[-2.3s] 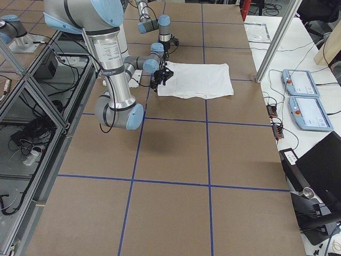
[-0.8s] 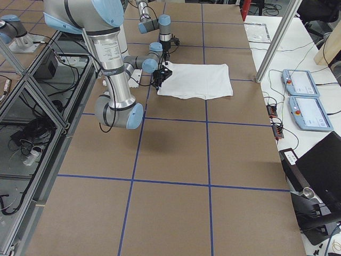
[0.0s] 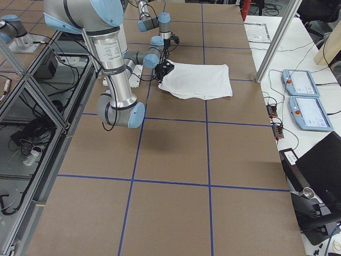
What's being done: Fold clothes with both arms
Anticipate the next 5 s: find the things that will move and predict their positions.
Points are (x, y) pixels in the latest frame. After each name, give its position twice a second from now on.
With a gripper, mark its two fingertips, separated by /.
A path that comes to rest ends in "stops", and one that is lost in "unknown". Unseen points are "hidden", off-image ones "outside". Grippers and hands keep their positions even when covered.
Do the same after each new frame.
white cloth garment: (196, 81) (188, 78) (181, 75) (176, 74) (180, 74) (184, 74) (187, 75) stops
robot's left gripper: (166, 64)/(166, 64) (161, 57)/(161, 57) (146, 48)/(146, 48) (152, 44)/(152, 45) (175, 45)/(175, 45) (187, 52)/(187, 52) (192, 54)/(192, 54) (194, 53)/(196, 55) (197, 48)/(201, 51) (202, 37)/(204, 41) (205, 13)/(206, 18)
robot's right gripper: (161, 83)/(160, 84) (156, 77)/(156, 78) (144, 70)/(143, 70) (155, 64)/(154, 65) (176, 67)/(175, 67) (188, 69)/(187, 70) (194, 71)/(194, 72) (199, 70)/(196, 74) (203, 67)/(196, 75) (210, 79)/(206, 89) (222, 114)/(222, 126)

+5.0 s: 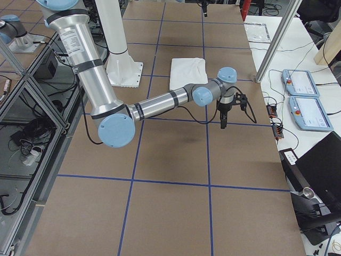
robot's left gripper: (206, 12)/(205, 17) outside/(199, 1) outside outside outside outside stops
robot's right gripper: (222, 117)/(223, 129) (211, 151)/(214, 168) (198, 164)/(202, 183) (196, 165)/(201, 185) (195, 164)/(198, 183) (192, 163)/(193, 183) (188, 167)/(187, 187) stops

